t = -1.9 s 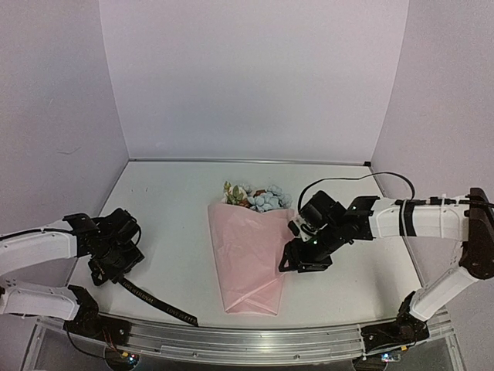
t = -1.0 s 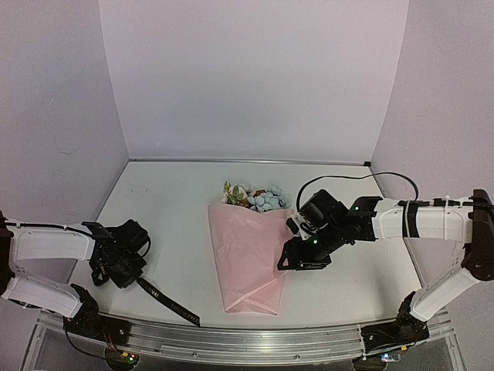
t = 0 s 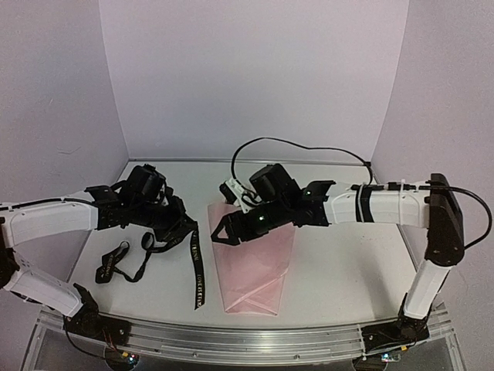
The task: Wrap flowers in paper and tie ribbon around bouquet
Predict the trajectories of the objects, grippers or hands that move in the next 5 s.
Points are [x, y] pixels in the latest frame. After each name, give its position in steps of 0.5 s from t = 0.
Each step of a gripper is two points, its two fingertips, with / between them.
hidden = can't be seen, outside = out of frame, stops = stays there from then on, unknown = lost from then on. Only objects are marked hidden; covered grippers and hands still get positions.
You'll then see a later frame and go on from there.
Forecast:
black printed ribbon: [157, 258] [161, 255] [174, 256] [223, 279] [246, 278] [246, 278] [247, 278] [249, 281] [249, 285] [254, 289] [260, 293]
left gripper: [194, 230]/[198, 224] [206, 226]/[209, 221] [202, 228]/[210, 221] [171, 238]/[183, 227] [129, 267]/[144, 257] [132, 280]/[148, 265] [136, 267]/[142, 263] [93, 200]/[97, 197] [87, 230]/[92, 227] [84, 240]/[88, 237] [80, 250]/[85, 246]
right gripper: [211, 239]/[233, 244] [207, 235]/[215, 241] [236, 244]/[241, 249] [333, 254]/[338, 259] [356, 250]/[360, 254] [355, 249]/[360, 254] [355, 247]/[360, 252] [380, 243]/[385, 248] [394, 241]/[400, 247] [401, 246]/[411, 249] [408, 252]/[422, 252]

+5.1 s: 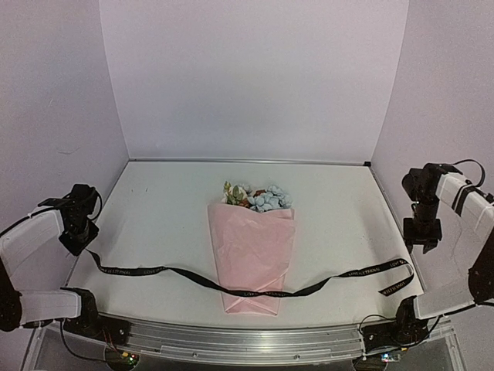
pink wrapped bouquet: [252, 246] [252, 246] [252, 246] [252, 245] [252, 243] [256, 234] [257, 231] [256, 238] [257, 249] [257, 253] [257, 254]
left gripper: [79, 252]/[84, 248] [105, 245]/[127, 226] [167, 235]/[188, 223] [201, 248]/[218, 239] [218, 249]/[230, 243] [227, 239]/[238, 234] [228, 235]/[239, 230] [226, 240]/[237, 235] [223, 253]/[236, 248] [194, 245]/[214, 230] [160, 251]/[179, 234]
right gripper: [409, 253]/[425, 253] [360, 253]/[380, 256] [304, 253]/[324, 259] [281, 252]/[298, 258] [278, 252]/[290, 255] [277, 239]/[287, 240] [279, 231]/[288, 232] [280, 240]/[289, 241] [283, 256]/[292, 256] [291, 251]/[310, 257] [317, 254]/[339, 262]

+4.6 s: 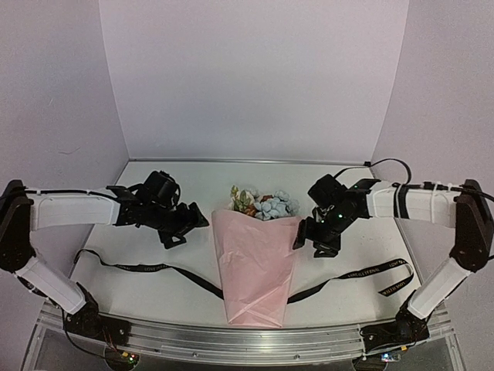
black printed ribbon: [261, 301] [261, 301] [261, 301] [261, 301] [261, 301] [261, 301] [261, 301] [261, 299] [262, 290] [263, 280] [265, 272]
left gripper: [186, 241]/[208, 224] [153, 254]/[172, 237] [120, 266]/[136, 250] [109, 265]/[121, 252] [113, 255]/[121, 248] [116, 248]/[121, 245] [117, 247]/[121, 244] [118, 244]/[123, 241] [124, 233]/[128, 230] [129, 222]/[133, 219] [146, 216]/[150, 213]
right gripper: [293, 248]/[314, 257] [323, 256]/[346, 263] [352, 264]/[377, 270] [366, 265]/[390, 275] [369, 263]/[390, 280] [375, 262]/[392, 283] [387, 263]/[399, 278] [396, 260]/[402, 264] [397, 246]/[403, 250] [399, 232]/[404, 235] [396, 220]/[401, 223]

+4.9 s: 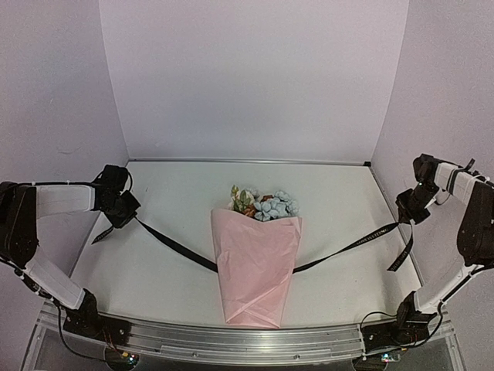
black printed ribbon: [263, 274] [272, 266] [280, 259] [287, 258] [289, 263] [289, 267] [289, 265] [289, 264] [283, 263] [281, 266] [282, 270]
left gripper: [133, 216]/[137, 213] [181, 215]/[185, 211] [229, 213]/[234, 210] [277, 247]/[283, 244] [310, 277]/[316, 274] [320, 283]/[326, 279] [313, 283]/[324, 279] [270, 260]/[288, 252] [235, 256]/[250, 246] [231, 259]/[242, 251] [233, 260]/[242, 254]
right gripper: [399, 221]/[404, 224] [386, 217]/[392, 220] [373, 212]/[379, 215] [365, 215]/[370, 217] [362, 216]/[367, 218] [361, 213]/[366, 216] [360, 213]/[366, 216] [355, 207]/[361, 209] [304, 217]/[309, 221] [280, 236]/[286, 242] [274, 252]/[284, 258]

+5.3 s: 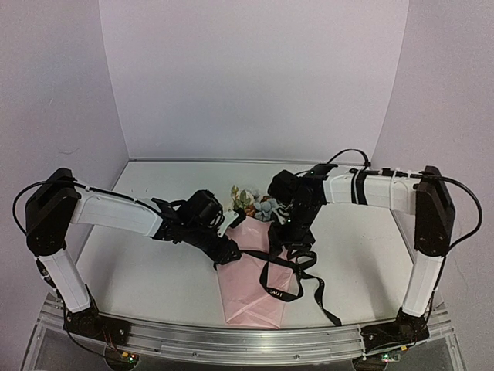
left gripper: [233, 260]/[242, 254] [235, 258]/[240, 254] [233, 257]/[238, 253] [231, 257]/[236, 252] [229, 256]/[234, 251] [231, 246]/[236, 241] [232, 246]/[236, 241] [231, 252]/[236, 246] [234, 260]/[239, 255] [238, 269]/[244, 265] [240, 265]/[247, 262]
right gripper: [271, 257]/[289, 258] [266, 255]/[283, 258] [257, 254]/[269, 258] [247, 253]/[255, 257] [237, 252]/[242, 257] [242, 262]/[248, 266] [247, 263]/[253, 267] [252, 257]/[259, 262] [259, 251]/[270, 255] [266, 246]/[283, 247] [285, 246]/[304, 247]

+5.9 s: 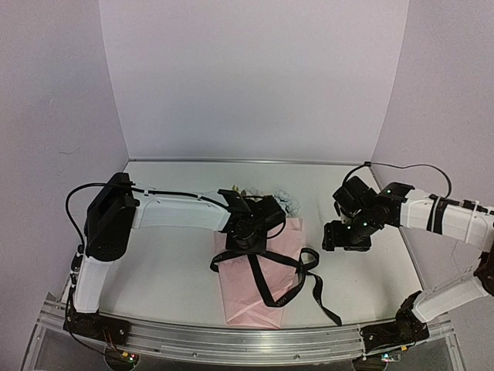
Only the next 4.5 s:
black printed ribbon: [278, 270] [275, 268] [271, 266] [268, 264] [258, 260] [252, 260] [247, 260] stops
left gripper: [245, 252]/[252, 252] [231, 242]/[238, 242] [217, 232]/[223, 231] [203, 222]/[209, 220] [173, 222]/[179, 220] [144, 235]/[149, 233] [120, 247]/[125, 244] [155, 224]/[161, 214] [186, 249]/[184, 236] [208, 273]/[200, 258]
right gripper: [324, 249]/[345, 250] [318, 254]/[337, 258] [312, 260]/[328, 267] [306, 266]/[319, 275] [312, 267]/[317, 273] [325, 264]/[330, 269] [336, 261]/[342, 264] [330, 263]/[345, 262] [317, 261]/[333, 262] [307, 258]/[323, 263]

